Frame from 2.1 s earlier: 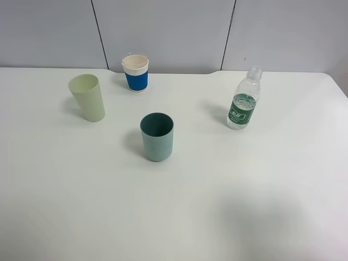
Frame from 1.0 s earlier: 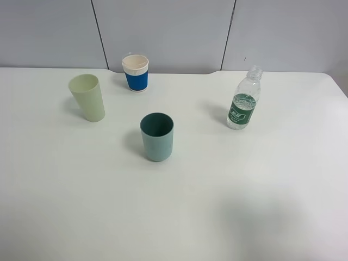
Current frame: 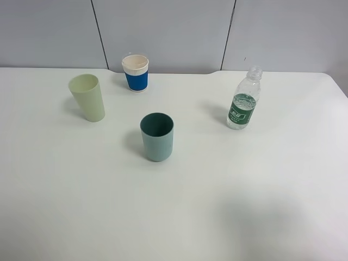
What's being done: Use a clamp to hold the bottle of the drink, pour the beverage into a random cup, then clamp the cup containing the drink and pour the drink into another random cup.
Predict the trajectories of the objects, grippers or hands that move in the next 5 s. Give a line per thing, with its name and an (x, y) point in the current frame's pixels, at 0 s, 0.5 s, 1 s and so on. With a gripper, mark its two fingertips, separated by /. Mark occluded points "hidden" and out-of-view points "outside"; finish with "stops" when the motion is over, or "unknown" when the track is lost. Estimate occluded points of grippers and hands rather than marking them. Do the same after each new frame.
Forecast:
right gripper: outside outside outside outside outside outside (296, 94)/(311, 80) (269, 105)/(285, 93) (253, 113)/(271, 102) (237, 121)/(258, 111) (226, 116)/(250, 104)

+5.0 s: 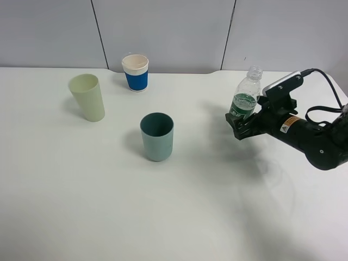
clear bottle with green label: (244, 100) (244, 100) (244, 100) (246, 94) (248, 82) (226, 66) (189, 56) (177, 63) (178, 69) (179, 70) (180, 71)
right gripper: (226, 116)/(250, 104) (224, 114)/(248, 102) (222, 110)/(247, 100) (228, 104)/(248, 96) (231, 92)/(249, 86) (214, 78)/(229, 68) (185, 71)/(194, 54) (175, 77)/(178, 54) (184, 78)/(177, 56) (188, 76)/(177, 57) (190, 76)/(178, 57)

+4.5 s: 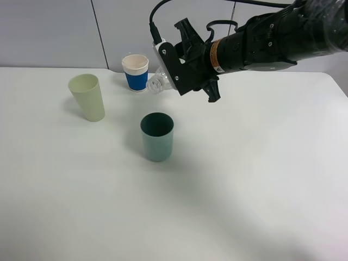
clear bottle with green label: (179, 70) (180, 71) (182, 72) (178, 81) (175, 81) (173, 76) (173, 75) (173, 75) (172, 70) stops
right gripper: (188, 76)/(177, 57) (190, 76)/(178, 57) (193, 75)/(179, 57) (188, 82)/(173, 65) (186, 82)/(169, 64) (183, 76)/(167, 60) (183, 75)/(166, 60) (183, 75)/(166, 60) (181, 69)/(164, 56) (180, 67)/(161, 56) (180, 66)/(161, 57)

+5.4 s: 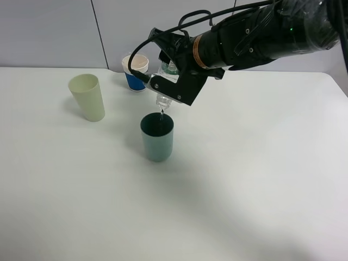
clear bottle with green label: (170, 71) (166, 74) (162, 76) (163, 76) (163, 70) (174, 65) (193, 66) (214, 73) (222, 84) (227, 90) (227, 91)
right gripper: (181, 66)/(160, 58) (177, 68)/(156, 61) (173, 70)/(151, 64) (173, 70)/(151, 65) (173, 72)/(155, 57) (174, 80)/(178, 60) (180, 80)/(200, 74) (199, 84)/(219, 80) (206, 92)/(226, 90) (212, 97)/(231, 95) (207, 96)/(236, 93)

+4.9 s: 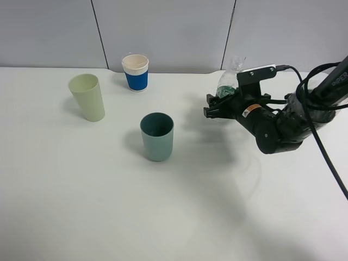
right gripper: (207, 98)/(236, 95) (206, 86)/(236, 84) (215, 64)/(245, 60) outside outside outside outside outside outside outside outside

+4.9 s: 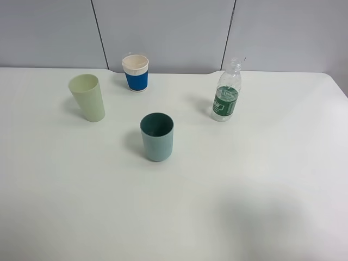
left gripper: outside outside outside outside outside (57, 165)/(14, 134) (96, 178)/(58, 146) (128, 175)/(94, 145) (146, 164)/(113, 137) (157, 158)/(124, 132) (167, 153)/(134, 130)

